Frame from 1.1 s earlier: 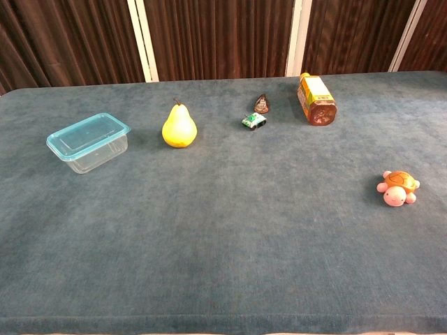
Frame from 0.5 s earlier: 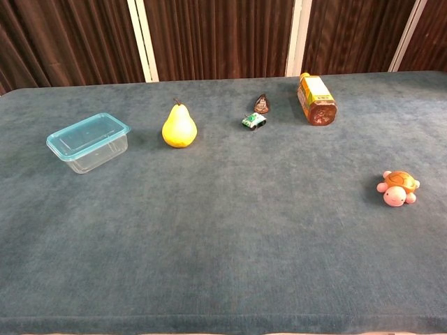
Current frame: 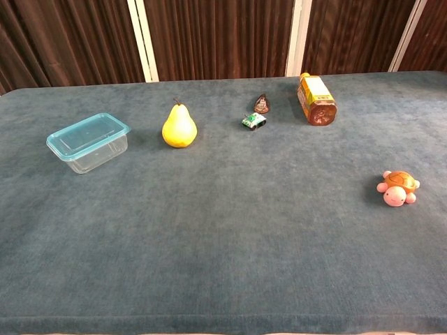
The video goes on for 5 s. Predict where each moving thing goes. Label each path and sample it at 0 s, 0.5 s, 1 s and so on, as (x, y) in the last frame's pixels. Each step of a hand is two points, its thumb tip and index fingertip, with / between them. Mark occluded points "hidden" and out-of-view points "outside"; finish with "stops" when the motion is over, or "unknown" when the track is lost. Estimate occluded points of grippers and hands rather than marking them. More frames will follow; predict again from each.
black five-fingered robot hand: outside (446, 172)/(433, 139) (429, 188)/(415, 156) (415, 199)/(403, 170) (410, 197)/(404, 178) (412, 193)/(408, 178) (416, 202)/(403, 166) (419, 205)/(398, 144) (413, 201)/(394, 145) (402, 198)/(391, 171) (405, 195)/(402, 176)

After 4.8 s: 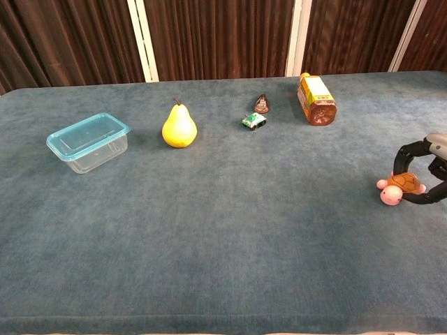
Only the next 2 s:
pink toy turtle with orange shell: (401, 188) (408, 187) (393, 182) stops
black five-fingered robot hand: (403, 195)/(396, 175) (409, 195)/(409, 176) (428, 216)/(400, 142) outside outside

